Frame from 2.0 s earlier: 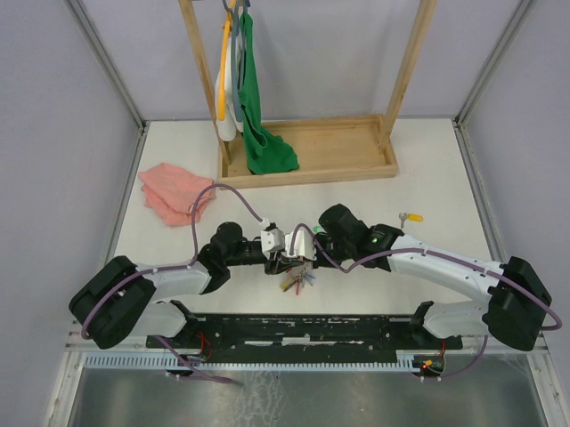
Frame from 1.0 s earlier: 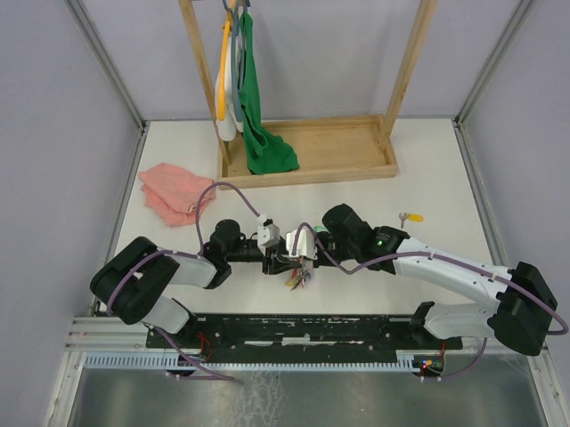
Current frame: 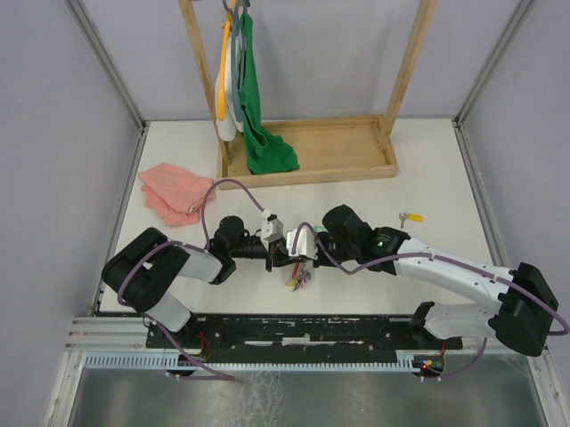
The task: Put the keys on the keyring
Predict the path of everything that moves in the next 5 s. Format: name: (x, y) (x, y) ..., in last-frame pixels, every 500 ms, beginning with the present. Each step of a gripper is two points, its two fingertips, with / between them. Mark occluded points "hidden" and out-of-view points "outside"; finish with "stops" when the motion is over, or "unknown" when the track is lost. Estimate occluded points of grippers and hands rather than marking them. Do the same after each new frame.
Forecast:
robot's right gripper: (311, 255)/(311, 255) (312, 257)/(312, 257) (312, 265)/(312, 265) (307, 266)/(307, 266) (311, 260)/(311, 260) (313, 260)/(313, 260) (312, 259)/(312, 259) (313, 258)/(313, 258) (312, 259)/(312, 259) (312, 258)/(312, 258) (306, 259)/(306, 259)

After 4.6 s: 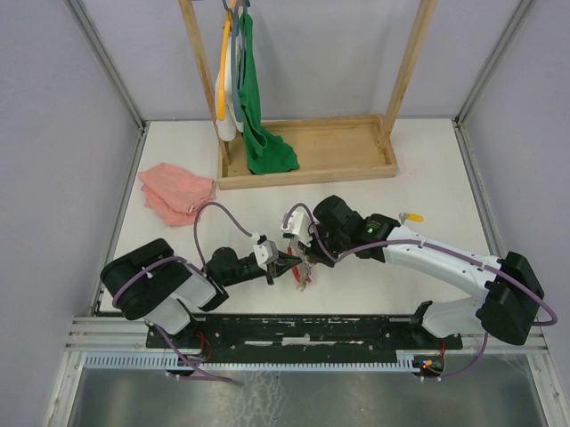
large keyring with tagged keys: (299, 265) (299, 265) (298, 266) (298, 265) (297, 267) (293, 271) (295, 273) (296, 274) (294, 275) stops
robot's left gripper: (301, 259)/(301, 259) (302, 256)/(304, 261) (302, 260)/(302, 260) (301, 260)/(301, 260) (300, 266)/(300, 266) (304, 277)/(304, 277) (301, 270)/(304, 283) (292, 264)/(299, 270) (286, 263)/(292, 266) stops
robot's right gripper: (310, 258)/(310, 258) (306, 259)/(306, 259) (310, 259)/(310, 259) (310, 260)/(310, 260) (319, 267)/(325, 253) (315, 263)/(334, 244) (312, 254)/(332, 236) (309, 265)/(321, 254) (301, 275)/(311, 269) (294, 271)/(299, 269) (300, 260)/(307, 256)

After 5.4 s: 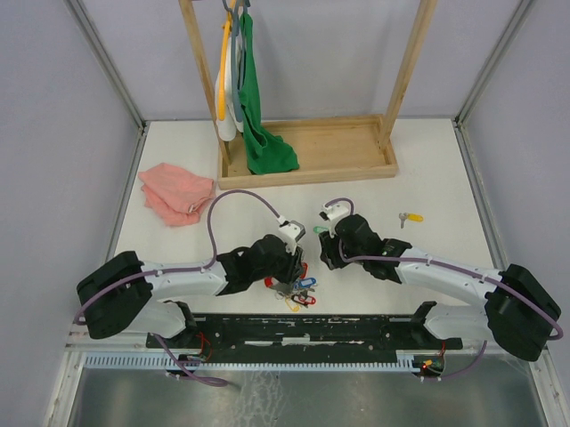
large keyring with tagged keys: (289, 275) (290, 274) (287, 272) (283, 262) (284, 253) (288, 252) (290, 252) (291, 252) (291, 250) (293, 248) (297, 246)
robot's left gripper: (296, 265)/(303, 270) (295, 266)/(303, 272) (293, 264)/(293, 264) (280, 246)/(280, 246) (283, 243)/(283, 243) (287, 245)/(287, 245) (290, 247)/(290, 247) (291, 249)/(291, 249) (291, 247)/(291, 247) (279, 237)/(286, 244) (275, 235)/(285, 244)
robot's right gripper: (321, 257)/(330, 252) (324, 258)/(334, 252) (322, 257)/(332, 251) (309, 250)/(318, 241) (299, 255)/(302, 241) (295, 257)/(295, 251) (295, 255)/(295, 247) (294, 261)/(293, 254) (293, 258)/(293, 258) (297, 247)/(297, 247) (299, 242)/(299, 242)

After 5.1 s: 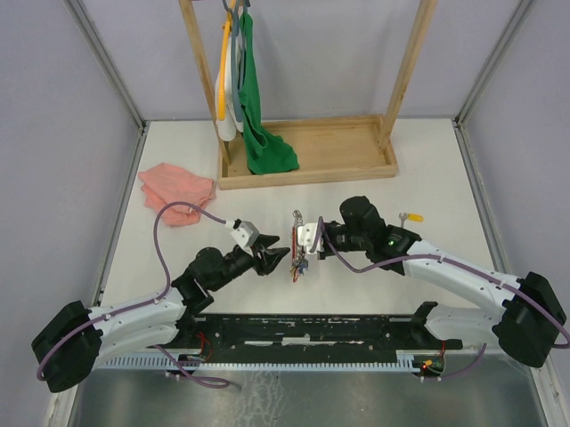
large keyring with tagged keys: (297, 246) (295, 246) (293, 247) (291, 247) (290, 247) (293, 250) (296, 255) (294, 260) (294, 262) (295, 260) (292, 251)
robot's left gripper: (279, 237)/(289, 247) (283, 237)/(289, 247) (287, 243)/(291, 251) (288, 241)/(291, 247) (291, 245)/(293, 250) (294, 251)/(294, 251) (294, 259)/(294, 259) (294, 262)/(294, 262) (294, 263)/(294, 263) (293, 258)/(294, 262) (283, 248)/(287, 256)
robot's right gripper: (299, 241)/(299, 241) (300, 241)/(300, 241) (297, 242)/(297, 242) (295, 246)/(295, 246) (294, 248)/(294, 248) (295, 252)/(295, 252) (298, 261)/(297, 256) (298, 263)/(297, 256) (297, 263)/(296, 259) (296, 258)/(296, 258) (292, 249)/(292, 249)

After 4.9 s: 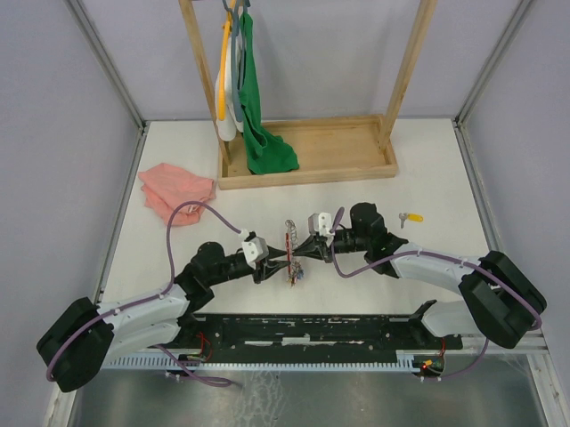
robot's left gripper: (287, 253)/(290, 261) (284, 244)/(287, 251) (286, 246)/(287, 250) (285, 246)/(286, 249) (289, 252)/(290, 253) (291, 255)/(291, 255) (292, 255)/(292, 255) (292, 261)/(292, 261) (292, 262)/(292, 262) (291, 258)/(292, 261) (288, 251)/(290, 258)
robot's right gripper: (293, 253)/(293, 253) (290, 246)/(290, 246) (289, 246)/(289, 246) (289, 248)/(289, 248) (289, 251)/(289, 251) (292, 254)/(292, 254) (301, 259)/(301, 249) (301, 262)/(300, 253) (296, 260)/(295, 255) (295, 257)/(295, 257) (295, 254)/(295, 254)

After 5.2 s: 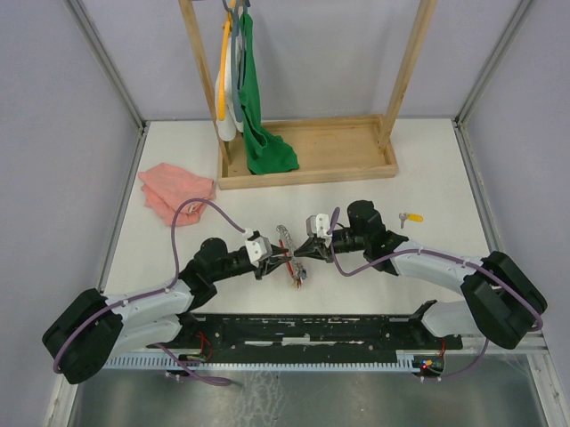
large keyring with tagged keys: (291, 255) (291, 255) (292, 256) (291, 258) (284, 259) (281, 258) stops
robot's right gripper: (294, 253)/(294, 253) (294, 253)/(294, 253) (294, 255)/(294, 255) (300, 245)/(302, 239) (327, 247)/(341, 237) (340, 247)/(351, 243) (342, 246)/(348, 245) (348, 245)/(348, 245) (363, 238)/(363, 238) (365, 245)/(365, 245) (342, 250)/(356, 250)

